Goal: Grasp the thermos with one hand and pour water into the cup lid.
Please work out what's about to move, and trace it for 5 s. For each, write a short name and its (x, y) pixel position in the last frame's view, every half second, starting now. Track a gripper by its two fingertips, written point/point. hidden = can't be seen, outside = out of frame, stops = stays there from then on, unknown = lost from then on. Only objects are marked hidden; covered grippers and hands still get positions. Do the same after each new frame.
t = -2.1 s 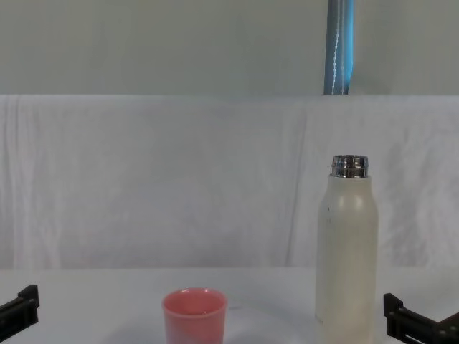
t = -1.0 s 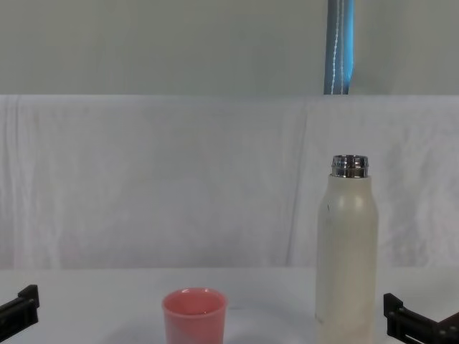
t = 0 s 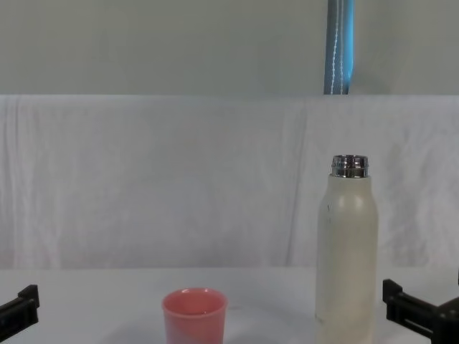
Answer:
robot's right gripper: (386, 279)/outside (376, 247)/(445, 237) (367, 222)/(431, 212) (353, 189)/(415, 185) (336, 174)/(395, 172) (331, 193)/(388, 189) (327, 203)/(385, 199) (332, 212)/(390, 209) (327, 216)/(385, 214) (324, 219)/(382, 217) (319, 222)/(376, 220)

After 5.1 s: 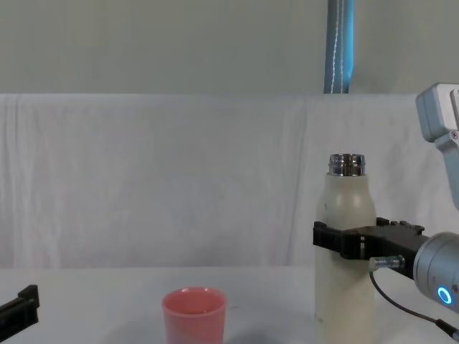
cream thermos bottle: (346, 257) (346, 257) (346, 257) (349, 257) (349, 257) (349, 257) (349, 257) (351, 237) (358, 212) (345, 206) (325, 212)
robot's right gripper: (318, 222)/(375, 220) (315, 228)/(371, 226) (316, 229)/(372, 227) (318, 225)/(374, 223) (320, 225)/(373, 224) (320, 226)/(373, 224) (320, 226)/(373, 224) (321, 207)/(374, 203) (324, 191)/(374, 171) (310, 196)/(354, 160) (287, 214)/(325, 167)

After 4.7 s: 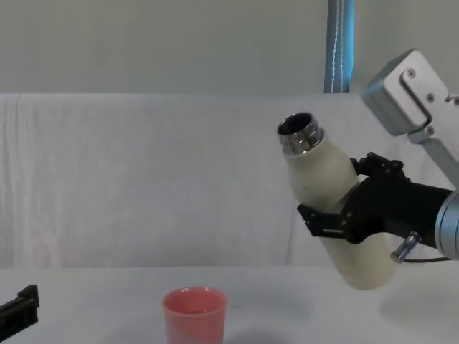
cream thermos bottle: (337, 206) (318, 216) (307, 218) (302, 234) (297, 247) (295, 249) (292, 251) (290, 252) (290, 249) (290, 244) (290, 241)
robot's right gripper: (299, 204)/(340, 162) (280, 222)/(316, 172) (270, 231)/(300, 176) (265, 243)/(291, 187) (266, 269)/(287, 211) (265, 275)/(284, 216) (260, 275)/(277, 216) (260, 274)/(276, 215) (261, 272)/(275, 213) (261, 268)/(274, 210) (262, 265)/(273, 206)

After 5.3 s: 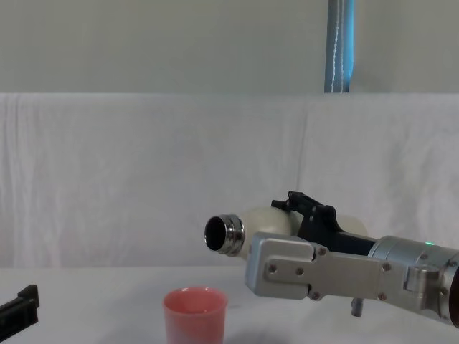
cream thermos bottle: (290, 239) (290, 236) (290, 233) (290, 231) (291, 229) (292, 226) (291, 224) (289, 222) (286, 221) stops
robot's right gripper: (262, 263)/(272, 204) (262, 261)/(271, 202) (263, 259)/(271, 201) (263, 259)/(270, 201) (265, 256)/(270, 197) (266, 256)/(271, 197) (265, 253)/(268, 195) (263, 252)/(266, 193) (261, 250)/(263, 192) stops

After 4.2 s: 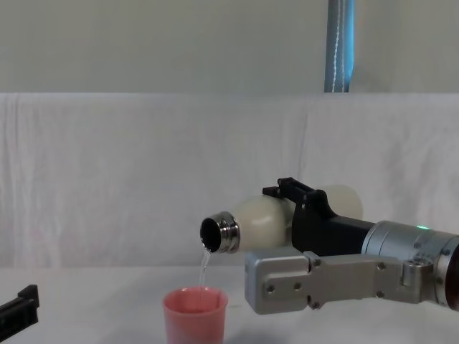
cream thermos bottle: (285, 220) (285, 220) (285, 219) (285, 219) (286, 219) (286, 219) (286, 219) (286, 219) (285, 224) (286, 227) (303, 219)
robot's right gripper: (260, 249)/(262, 191) (260, 248)/(262, 190) (260, 248)/(262, 190) (261, 248)/(263, 190) (262, 249)/(264, 191) (262, 249)/(263, 192) (262, 249)/(263, 191) (261, 249)/(262, 191) (263, 251)/(267, 193) (257, 257)/(269, 197) (270, 225)/(300, 174)

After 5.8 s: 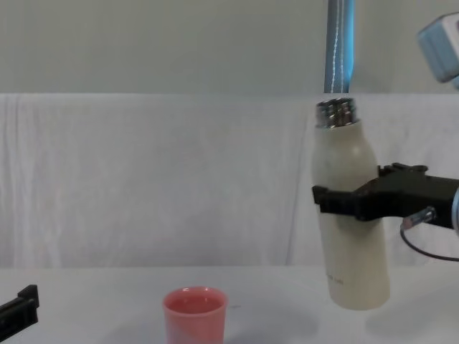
cream thermos bottle: (349, 209) (370, 210) (370, 221) (356, 234) (341, 247) (333, 256) (329, 262) (326, 266) stops
robot's right gripper: (316, 186)/(365, 169) (342, 176)/(394, 173) (339, 188)/(391, 186) (327, 208)/(378, 204) (310, 214)/(361, 211) (302, 223)/(352, 219) (297, 230)/(348, 225) (294, 236)/(345, 229) (294, 237)/(345, 230) (296, 237)/(346, 230) (292, 239)/(342, 230)

